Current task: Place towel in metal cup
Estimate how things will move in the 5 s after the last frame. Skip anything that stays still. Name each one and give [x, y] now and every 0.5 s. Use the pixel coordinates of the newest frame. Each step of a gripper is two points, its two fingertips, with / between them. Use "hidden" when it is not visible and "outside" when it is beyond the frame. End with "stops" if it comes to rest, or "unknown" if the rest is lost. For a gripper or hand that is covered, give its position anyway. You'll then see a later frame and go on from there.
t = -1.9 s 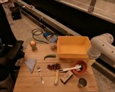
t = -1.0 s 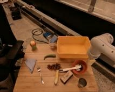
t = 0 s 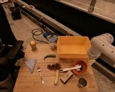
robot's right gripper: [89, 65]/[86, 54] [90, 64]/[87, 53] [84, 61]/[79, 50] [78, 60]/[73, 50] [76, 59]/[70, 49] [64, 58]/[57, 50] [50, 60]/[42, 52] [49, 60]/[41, 52] [44, 60]/[35, 53] [35, 61]/[26, 56] [31, 63]/[22, 58]

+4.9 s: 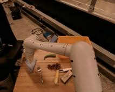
grey-blue folded towel: [31, 65] [31, 65] [31, 65] [31, 65] [30, 65] [30, 64] [30, 59] [36, 56] [46, 62] [54, 68] [58, 72]
robot's right gripper: [31, 63]/[22, 58] [31, 63]/[22, 58] [33, 65]/[25, 60] [34, 68]/[26, 63] [32, 69]/[27, 65] [30, 67]/[29, 67] [29, 62]/[28, 62] [33, 58]/[33, 57] [45, 64]/[45, 63] [54, 73]/[54, 72] [55, 74]/[55, 74]

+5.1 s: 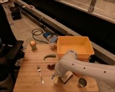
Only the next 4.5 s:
grey-blue folded towel: [58, 72] [67, 71] [82, 72] [82, 74] [83, 77] [83, 80] [85, 82] [86, 84] [84, 83] [82, 83]
robot's right gripper: [55, 74]/[55, 73] [64, 73]/[64, 72] [79, 74]/[79, 73] [86, 82]/[86, 81] [83, 82]/[83, 81] [77, 79]/[77, 78] [78, 82]/[78, 81] [81, 85]/[81, 83] [79, 89]/[79, 78] [76, 87]/[77, 74]

